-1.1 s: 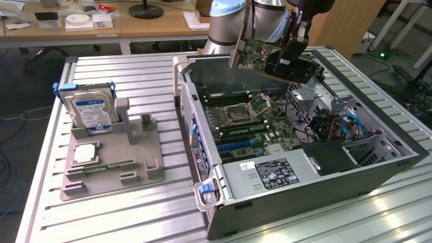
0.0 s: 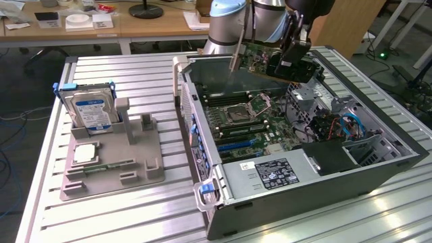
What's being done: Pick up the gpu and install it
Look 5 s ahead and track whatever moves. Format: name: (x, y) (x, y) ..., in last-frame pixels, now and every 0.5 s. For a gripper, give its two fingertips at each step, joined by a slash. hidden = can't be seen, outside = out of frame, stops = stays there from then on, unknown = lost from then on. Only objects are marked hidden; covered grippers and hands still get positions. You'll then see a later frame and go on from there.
graphics card with black fan: (275, 61) (277, 63) (277, 64) (276, 66) (275, 68) (274, 71) (274, 74) (274, 77) (273, 80) (272, 84) (271, 86)
gripper: (280, 68)/(280, 73) (283, 68)/(283, 73) (282, 69)/(284, 74) (281, 70)/(283, 76) (280, 72)/(283, 77) (278, 73)/(282, 79) (278, 77)/(282, 82) (279, 77)/(283, 83) (278, 81)/(281, 87) (276, 85)/(280, 91) (276, 87)/(280, 93)

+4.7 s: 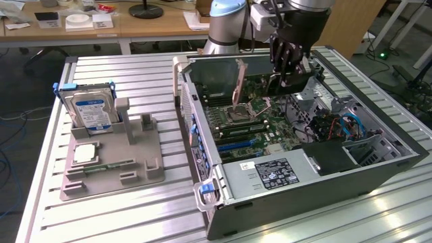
graphics card with black fan: (271, 85) (271, 86) (270, 88) (269, 90) (269, 92) (268, 95) (266, 98) (265, 101) (263, 103) (260, 105) (256, 109)
gripper: (276, 86)/(280, 92) (276, 87)/(280, 93) (276, 88)/(279, 94) (275, 90)/(279, 95) (275, 93)/(278, 98) (275, 96)/(279, 101) (274, 98)/(277, 104) (272, 101)/(275, 107) (269, 104)/(272, 109) (267, 106)/(269, 112) (262, 109)/(265, 114)

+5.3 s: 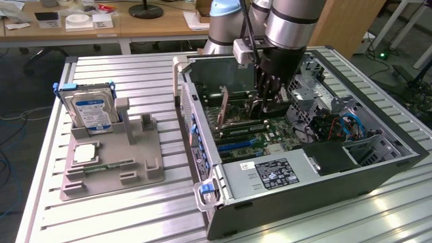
graphics card with black fan: (253, 111) (251, 112) (250, 114) (249, 116) (247, 118) (246, 120) (244, 122) (242, 124) (240, 126) (239, 129) (238, 130)
gripper: (259, 111)/(262, 116) (258, 112)/(261, 118) (255, 114)/(258, 119) (254, 116)/(257, 122) (254, 118)/(257, 124) (251, 121)/(253, 127) (248, 124)/(251, 130) (247, 126)/(250, 132) (245, 128)/(248, 134) (245, 131)/(248, 136) (244, 131)/(246, 137)

